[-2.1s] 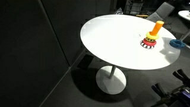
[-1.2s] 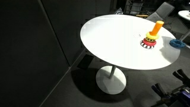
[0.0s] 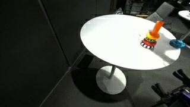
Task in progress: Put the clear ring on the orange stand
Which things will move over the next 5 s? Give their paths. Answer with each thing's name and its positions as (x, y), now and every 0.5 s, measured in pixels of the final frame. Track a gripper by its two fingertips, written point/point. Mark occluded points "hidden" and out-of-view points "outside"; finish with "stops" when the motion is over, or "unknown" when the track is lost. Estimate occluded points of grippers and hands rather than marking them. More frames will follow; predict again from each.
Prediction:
gripper: (184, 7)/(176, 8) (175, 8)/(167, 9) (166, 11)/(158, 13) (158, 17)/(150, 19) (153, 23)/(145, 25) (150, 27)/(142, 28) (149, 28)/(141, 29) (149, 29)/(141, 30) (147, 30)/(139, 31) (145, 29)/(137, 31) (142, 30)/(135, 32)

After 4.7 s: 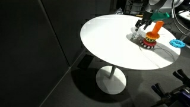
clear ring: (137, 36) (137, 36) (137, 36) (137, 36) (137, 35) (137, 35) (138, 33) (139, 28) (141, 22) (146, 17) (153, 15)
gripper: (144, 29)/(136, 31) (142, 31)/(134, 32) (141, 32)/(133, 34) (140, 32)/(133, 34) (140, 32)/(133, 34) (140, 33)/(133, 35) (140, 32)/(133, 34) (141, 27)/(134, 29) (144, 20)/(136, 22) (148, 15)/(141, 17) (153, 12)/(147, 15)

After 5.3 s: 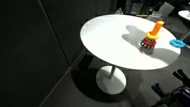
clear ring: (156, 14) (162, 17) (167, 19) (167, 21) (166, 21) (165, 21) (164, 21) (163, 20) (163, 22) (164, 24) (157, 31)
gripper: (156, 12)/(150, 15) (163, 14)/(157, 17) (166, 17)/(161, 20) (165, 18)/(160, 22) (164, 18)/(160, 22) (164, 19)/(160, 22) (164, 19)/(159, 22) (163, 17)/(158, 21) (162, 19)/(158, 23) (163, 22)/(159, 25) (164, 21)/(159, 25)

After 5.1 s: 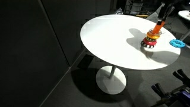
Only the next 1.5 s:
gripper: (164, 21)/(159, 25) (164, 20)/(160, 24) (167, 21)/(161, 24) (170, 24)/(163, 27)

